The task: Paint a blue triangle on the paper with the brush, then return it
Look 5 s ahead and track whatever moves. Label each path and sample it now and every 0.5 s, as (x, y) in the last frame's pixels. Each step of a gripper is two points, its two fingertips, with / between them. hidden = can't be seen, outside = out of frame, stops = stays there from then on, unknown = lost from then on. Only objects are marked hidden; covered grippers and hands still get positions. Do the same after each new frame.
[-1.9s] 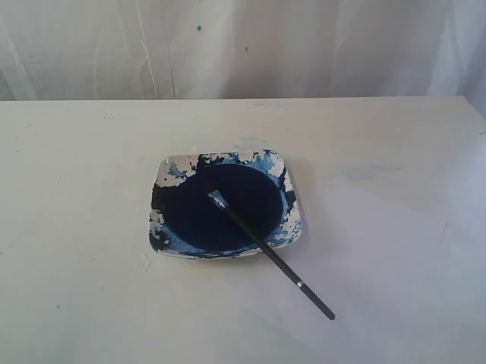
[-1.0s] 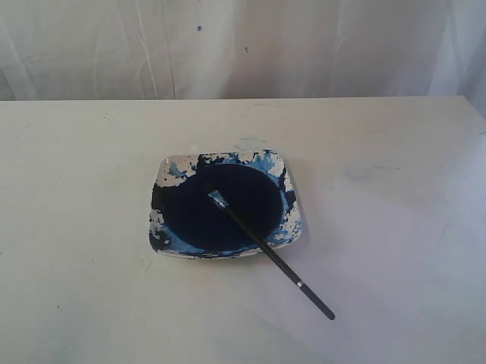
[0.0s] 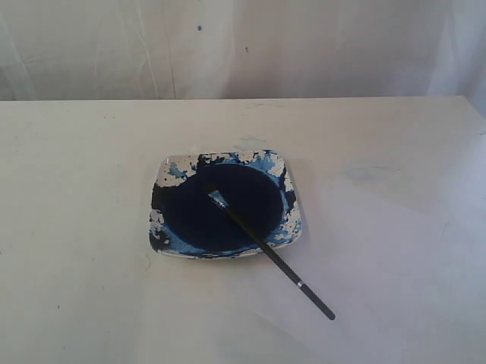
black paintbrush: (270, 253) (270, 253) (270, 253) (270, 253) (270, 253) (270, 253) (270, 253) (270, 253) (268, 234) (270, 226) (272, 223)
robot's left gripper: outside outside (159, 183)/(159, 183) (294, 264)/(296, 265) (310, 279)/(312, 279) (311, 280)/(313, 281) stops
robot's right gripper: outside outside (390, 163)/(390, 163) (346, 188)/(346, 188) (346, 208)/(348, 208) (294, 258)/(320, 232) (286, 295)/(302, 288) (275, 332)/(294, 328) (302, 269)/(325, 270) (306, 189)/(329, 195) (289, 247)/(312, 247)

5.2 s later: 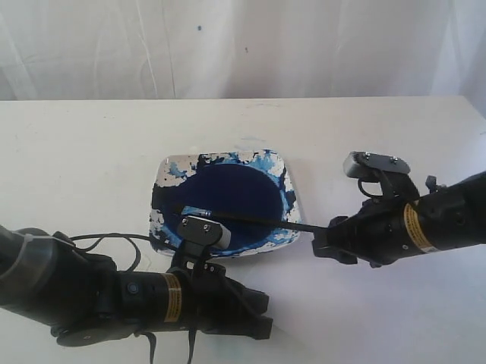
black paintbrush: (272, 223) (267, 209) (260, 194) (260, 192) (260, 189) (258, 184) (256, 180) stops
robot's right gripper: (308, 249)/(332, 248) (320, 215)/(346, 218) (302, 186)/(321, 202) (306, 167)/(321, 187) (307, 157)/(319, 179) (299, 153)/(305, 176) (297, 149)/(304, 167) (299, 137)/(317, 160) (303, 141)/(322, 166) (299, 136)/(318, 158) (287, 149)/(304, 171)

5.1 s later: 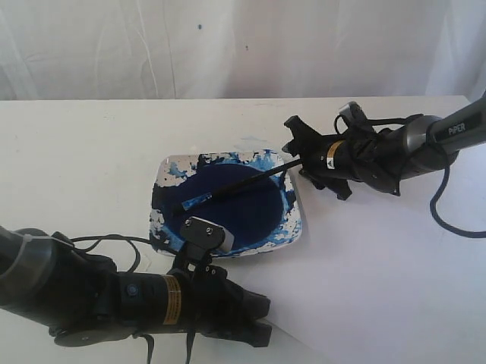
black paintbrush: (256, 178) (262, 182) (268, 185) (281, 160) (296, 128) (311, 96) (319, 91) (325, 93) (329, 93) (330, 89) (326, 76)
square dish of blue paint: (225, 205) (225, 205) (225, 205) (225, 205) (225, 205) (225, 205) (225, 205) (225, 205) (231, 199) stops
robot's right gripper: (285, 148)/(301, 170) (284, 146)/(295, 162) (288, 151)/(291, 156) (278, 103)/(281, 108) (305, 13)/(307, 17) (326, 26)/(329, 30) (350, 44)/(352, 48) (350, 45)/(353, 48) (354, 46)/(357, 49) (356, 40)/(359, 43) (350, 22)/(353, 24)

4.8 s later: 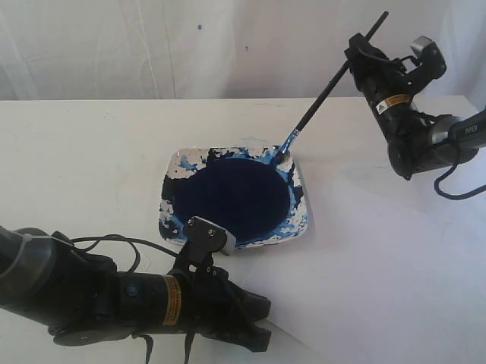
black paintbrush: (330, 87) (333, 82) (356, 111) (323, 153) (313, 176) (330, 161) (352, 138) (385, 116) (366, 116) (330, 169) (309, 168)
robot's right gripper: (354, 37)/(357, 40) outside/(352, 2) (366, 20)/(367, 24) (304, 84)/(306, 87) (299, 108)/(302, 110) (308, 97)/(311, 99) (351, 74)/(355, 76) (398, 55)/(402, 58) (366, 48)/(369, 51) (317, 97)/(320, 99) (299, 95)/(302, 97)

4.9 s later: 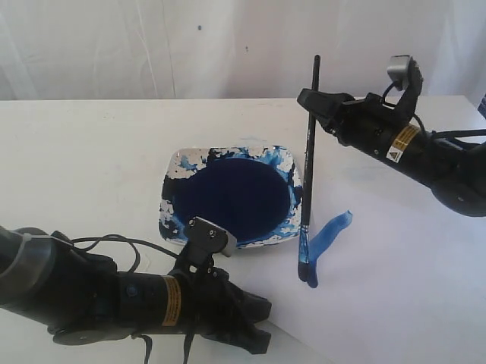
black paintbrush: (309, 168) (310, 168) (318, 172) (326, 177) (341, 179) (367, 180) (387, 174) (394, 126) (393, 115) (395, 118) (394, 124)
robot's right gripper: (300, 95)/(303, 97) (301, 94)/(304, 96) (301, 101)/(305, 103) (303, 106)/(307, 107) (316, 108)/(321, 108) (336, 110)/(342, 110) (371, 106)/(376, 106) (387, 54)/(393, 56) (403, 44)/(408, 47) (408, 55)/(413, 57) (406, 61)/(411, 63)

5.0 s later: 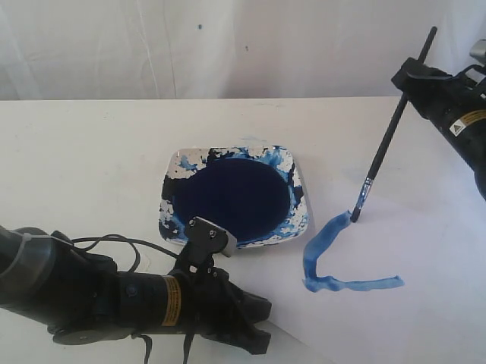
black paintbrush: (394, 124) (393, 135) (392, 120) (386, 122) (385, 132) (383, 141) (385, 158) (387, 176) (388, 162) (388, 127) (387, 91)
robot's left gripper: (315, 296)/(317, 298) (315, 296)/(317, 298) (315, 296)/(317, 298) (315, 296)/(317, 298) (315, 296)/(317, 298) (315, 296)/(317, 298) (315, 296)/(317, 298) (314, 296)/(317, 298) (314, 297)/(317, 298) (314, 297)/(317, 298) (300, 288)/(303, 290)
robot's right gripper: (406, 61)/(411, 63) (395, 69)/(400, 70) (398, 49)/(403, 50) (396, 55)/(401, 57) (391, 67)/(396, 69) (383, 80)/(388, 82) (376, 91)/(382, 92) (372, 111)/(378, 112) (367, 118)/(373, 119) (379, 62)/(385, 64) (417, 5)/(421, 10)

